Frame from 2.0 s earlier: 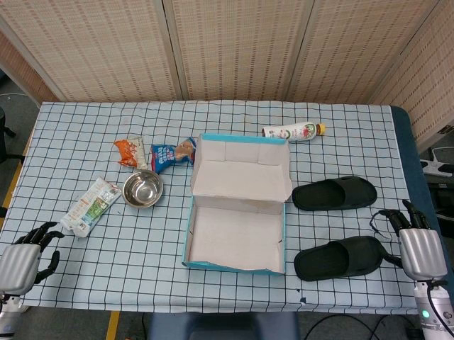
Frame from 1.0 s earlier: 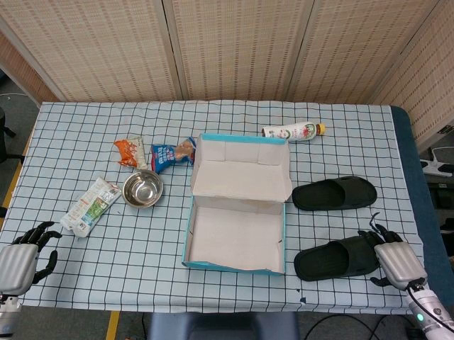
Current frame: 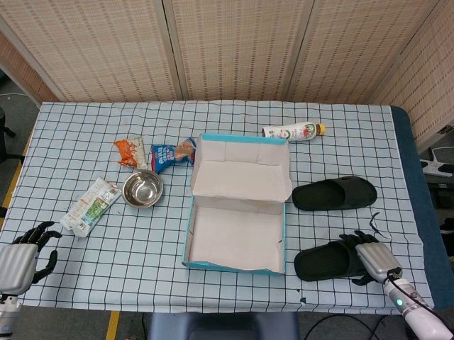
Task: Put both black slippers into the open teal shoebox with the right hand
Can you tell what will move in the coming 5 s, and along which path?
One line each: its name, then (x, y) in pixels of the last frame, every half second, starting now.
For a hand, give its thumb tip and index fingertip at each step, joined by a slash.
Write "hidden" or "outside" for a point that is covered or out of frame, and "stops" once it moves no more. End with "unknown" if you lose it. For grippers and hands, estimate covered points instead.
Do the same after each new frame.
black slipper: (340, 259) (341, 261) (349, 250) (323, 233) (266, 227) (254, 226) (242, 226) (228, 227) (227, 235) (234, 239) (239, 242)
right robot hand: (352, 280)/(339, 236) (354, 276)/(344, 242) (363, 269)/(356, 231) (339, 256)/(332, 217) (279, 246)/(268, 210) (259, 242)/(248, 211) (251, 240)/(241, 205) (239, 241)/(230, 204) (239, 248)/(230, 212) (247, 253)/(238, 215) (252, 255)/(241, 217)

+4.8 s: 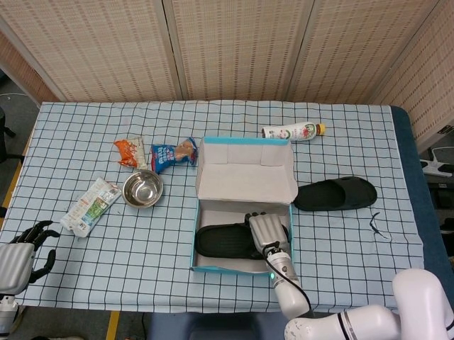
black slipper: (335, 194) (335, 194) (335, 194) (335, 194) (335, 194) (335, 194) (335, 194) (336, 192) (344, 191) (338, 193) (290, 200)
open teal shoebox: (244, 206) (237, 213) stops
right robot hand: (253, 255)/(245, 217) (251, 255)/(235, 217) (249, 252)/(232, 205) (302, 228)/(285, 180) (343, 208)/(331, 161) (346, 210)/(337, 166) (347, 211)/(339, 176) (348, 209)/(342, 178) (350, 208)/(345, 178) (344, 214)/(337, 180) (307, 225)/(296, 186)

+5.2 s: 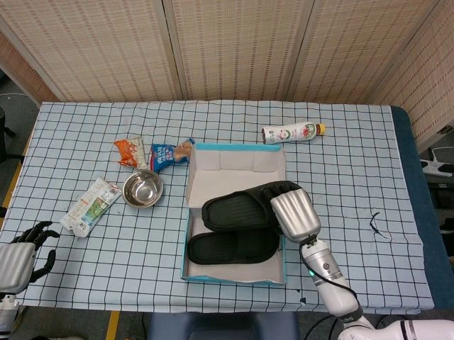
black slipper: (233, 245) (233, 245) (233, 244) (233, 241) (231, 238) (232, 236) stops
black slipper: (254, 207) (233, 232) (240, 231) (237, 226) stops
open teal shoebox: (236, 214) (236, 214) (236, 212) (235, 209) (234, 206) (235, 204) stops
right robot hand: (277, 229)/(262, 191) (251, 254)/(235, 216) (256, 251)/(241, 215) (253, 246)/(238, 210) (251, 242)/(237, 208) (254, 241)/(240, 209) (256, 241)/(244, 208) (258, 241)/(245, 205) (276, 241)/(261, 202) (327, 243)/(319, 200) (362, 244)/(359, 203)

